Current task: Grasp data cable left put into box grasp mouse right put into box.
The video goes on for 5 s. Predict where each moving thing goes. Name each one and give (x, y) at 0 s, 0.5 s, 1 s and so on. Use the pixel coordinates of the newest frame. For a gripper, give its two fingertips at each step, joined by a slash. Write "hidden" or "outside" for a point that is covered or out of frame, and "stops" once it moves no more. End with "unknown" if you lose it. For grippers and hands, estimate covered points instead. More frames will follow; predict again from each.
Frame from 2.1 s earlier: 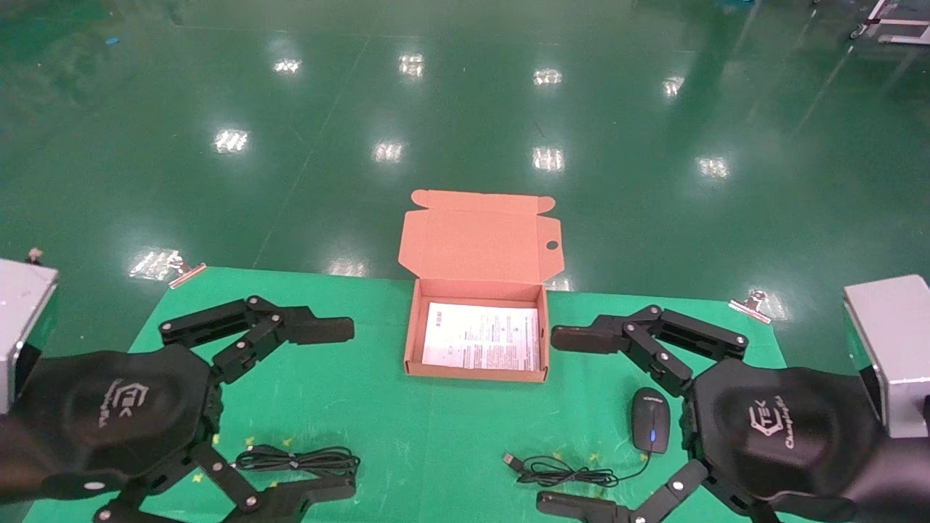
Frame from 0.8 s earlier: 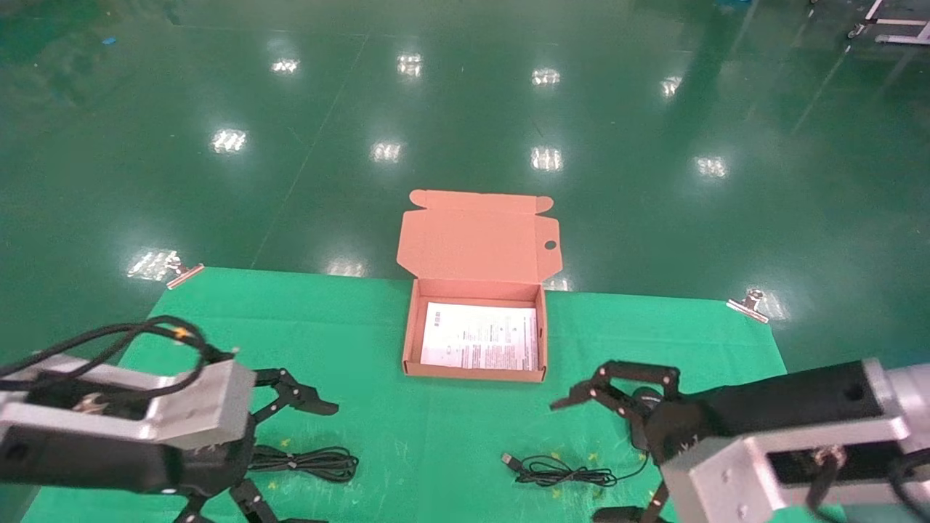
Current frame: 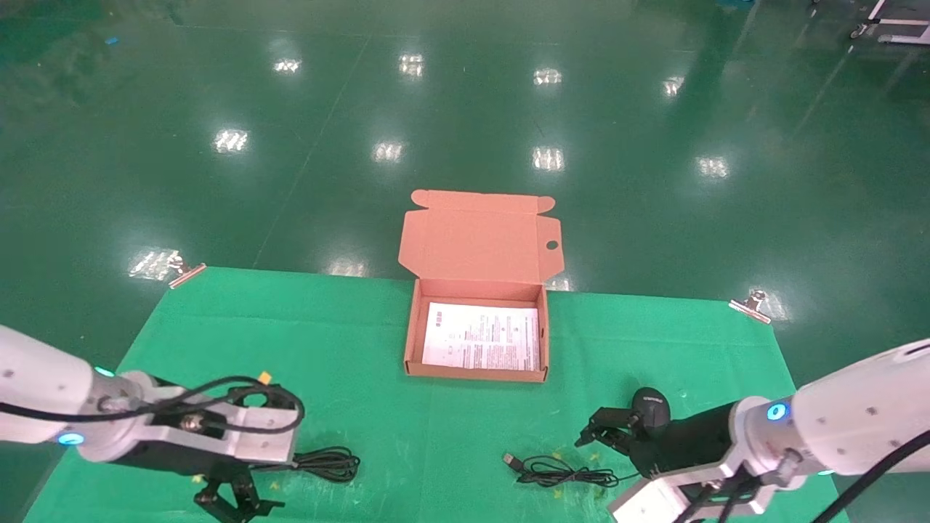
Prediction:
bundled black data cable: (299, 462) (299, 462) (299, 462) (299, 462) (299, 462) (299, 462) (297, 463) (289, 448) (269, 313) (299, 154) (297, 153)
black wired mouse: (650, 421) (650, 421) (650, 421) (650, 421) (650, 421) (650, 421) (650, 420) (651, 410) (632, 330) (510, 183) (491, 209)
robot's left gripper: (275, 508)/(295, 438) (280, 503)/(292, 440) (286, 499)/(292, 440) (288, 502)/(292, 445) (289, 501)/(293, 445) (292, 495)/(295, 452) (295, 484)/(296, 464) (276, 470)/(277, 462) (262, 337)/(263, 329) (290, 185)/(290, 177) (300, 121)/(298, 112)
robot's right gripper: (627, 517)/(583, 458) (618, 507)/(583, 450) (600, 514)/(577, 454) (594, 510)/(576, 452) (591, 507)/(578, 451) (587, 500)/(577, 458) (582, 488)/(578, 471) (605, 450)/(605, 445) (618, 279)/(619, 274) (515, 113)/(516, 107) (461, 52)/(463, 46)

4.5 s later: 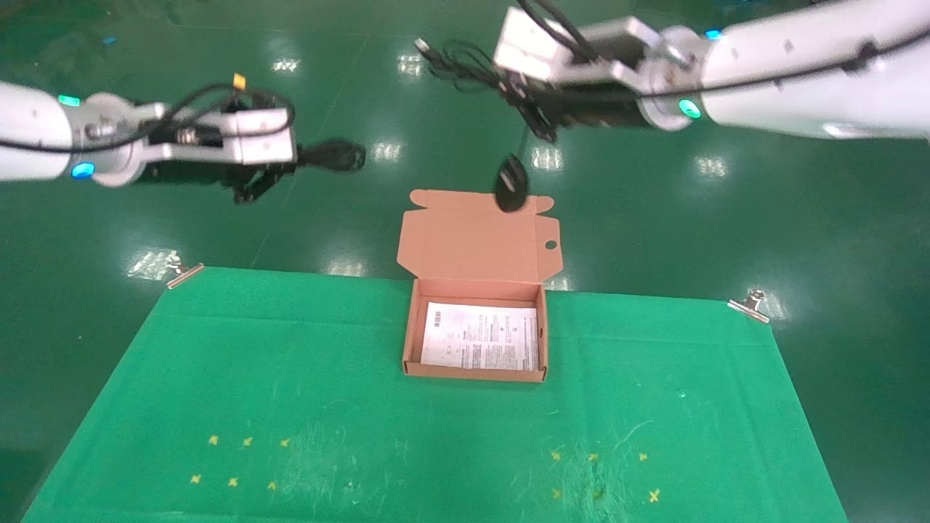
bundled black data cable: (299, 154) (297, 153) (295, 153) (277, 166) (259, 180) (255, 183) (292, 201) (375, 242) (448, 276) (481, 295) (476, 324)
black wired mouse: (510, 183) (491, 209) (472, 235) (460, 282) (447, 329) (459, 347) (466, 349) stops
robot's left gripper: (290, 185)/(290, 177) (300, 121)/(298, 112) (285, 161)/(284, 153) (247, 193)/(246, 185) (241, 197)/(239, 189) (240, 197)/(239, 190) (273, 209)/(272, 202) (377, 244)/(377, 237) (438, 278)/(438, 272) (467, 298)/(467, 291) (465, 296)/(466, 284)
robot's right gripper: (515, 113)/(516, 107) (461, 52)/(463, 46) (446, 140)/(447, 135) (424, 217)/(425, 212) (430, 268)/(431, 264) (472, 302)/(474, 298) (486, 304)/(489, 296) (565, 272)/(574, 246) (643, 268)/(663, 223) (659, 278)/(684, 225) (659, 276)/(685, 222)

